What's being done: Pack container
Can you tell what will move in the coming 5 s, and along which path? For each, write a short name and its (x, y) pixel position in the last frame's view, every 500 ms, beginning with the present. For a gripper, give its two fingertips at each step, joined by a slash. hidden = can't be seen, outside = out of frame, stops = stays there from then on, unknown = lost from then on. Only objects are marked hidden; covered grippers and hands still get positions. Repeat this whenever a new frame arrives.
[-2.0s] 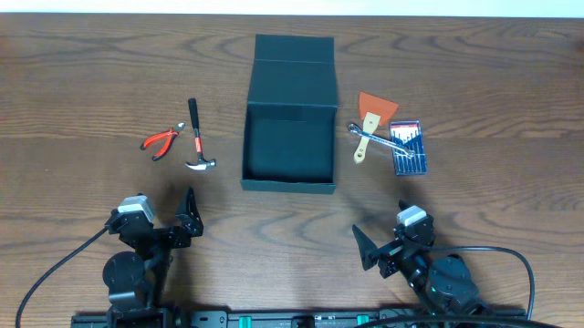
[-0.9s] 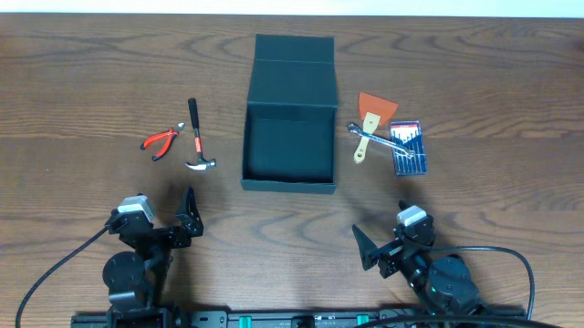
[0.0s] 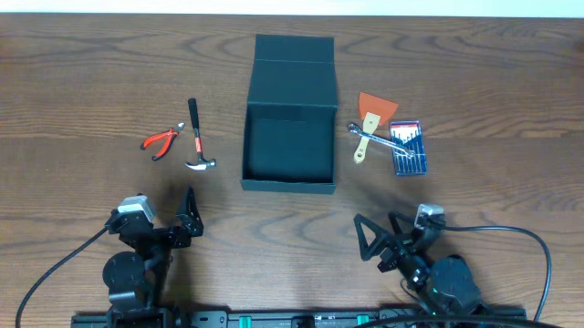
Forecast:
silver wrench: (381, 140) (381, 140) (381, 140) (381, 140) (381, 140) (381, 140) (381, 140) (381, 140) (384, 138) (386, 135) (353, 141)
robot's right gripper: (357, 216)/(387, 212) (374, 198)/(417, 192) (378, 175)/(424, 151) (384, 161)/(417, 132) (380, 162)/(405, 137) (374, 150)/(395, 129) (367, 150)/(382, 134) (371, 151)/(381, 140) (377, 143)/(377, 143) (377, 143)/(377, 143) (359, 104)/(359, 104)

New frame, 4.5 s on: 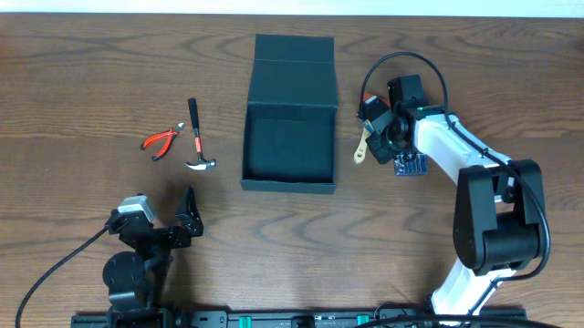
silver wrench: (386, 135) (353, 141) (320, 147) (310, 150) (317, 151) (322, 152) stops
robot's right gripper: (377, 143)/(377, 143) (359, 104)/(359, 104) (301, 137)/(301, 137) (304, 142)/(304, 142) (314, 138)/(315, 138) (304, 143)/(326, 145) (334, 101)/(360, 105) (403, 117)/(441, 122) (386, 146)/(425, 138) (389, 146)/(427, 137) (386, 146)/(421, 137)

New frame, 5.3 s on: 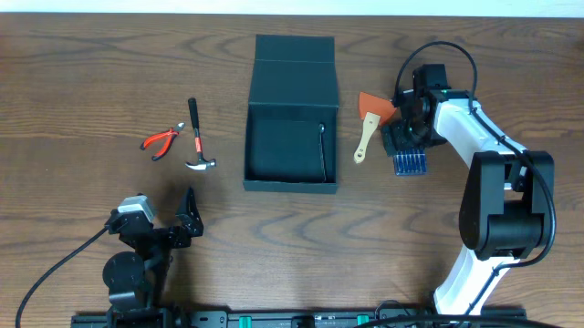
blue screwdriver set: (408, 148) (408, 148) (408, 148) (407, 149) (408, 149) (408, 149) (401, 141) (384, 101) (296, 113) (300, 142) (301, 149)
robot's right gripper: (387, 146)/(421, 137) (388, 144)/(423, 135) (388, 148)/(420, 140) (391, 148)/(415, 142) (393, 146)/(416, 143) (393, 146)/(416, 145) (385, 135)/(408, 138) (364, 91)/(386, 96) (274, 114)/(299, 113) (283, 133)/(309, 135) (287, 141)/(311, 145)

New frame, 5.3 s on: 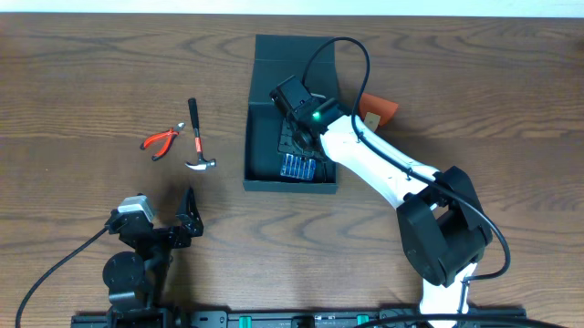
orange scraper with wooden handle: (373, 122) (373, 122) (373, 122) (373, 122) (373, 122) (373, 122) (373, 122) (373, 122) (374, 123) (375, 123) (383, 114)
robot's right gripper: (286, 142)/(310, 146) (284, 142)/(312, 145) (303, 105)/(338, 110) (367, 98)/(397, 110) (357, 124)/(382, 134) (354, 128)/(376, 137) (352, 126)/(375, 134) (353, 127)/(374, 134) (361, 128)/(375, 133) (366, 130)/(373, 132) (370, 132)/(375, 134)

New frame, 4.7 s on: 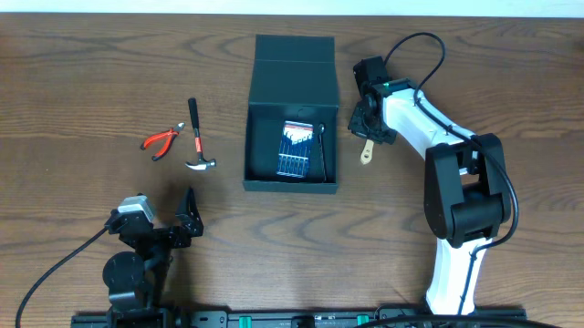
orange scraper with wooden handle: (375, 123) (390, 106) (382, 81) (295, 101) (274, 152) (282, 153) (288, 161) (290, 170) stops
robot's right gripper: (367, 131)/(372, 133) (380, 127)/(384, 129) (394, 86)/(397, 87) (307, 121)/(309, 119) (292, 159)/(292, 157) (303, 158)/(304, 156) (306, 166)/(307, 158) (298, 171)/(307, 137) (314, 174)/(338, 132) (350, 228)/(378, 181) (357, 235)/(386, 186)

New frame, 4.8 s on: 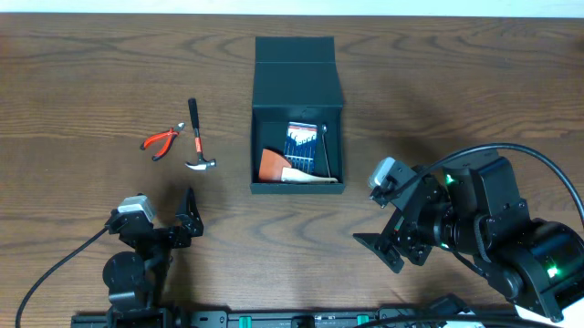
robot's left gripper: (143, 196)/(188, 190) (143, 196)/(188, 190) (152, 199)/(195, 193) (126, 172)/(174, 160) (150, 148)/(195, 146) (167, 149)/(210, 149) (182, 166)/(223, 167) (180, 169)/(221, 168) (180, 165)/(221, 164) (184, 165)/(215, 163) (187, 165)/(212, 164)

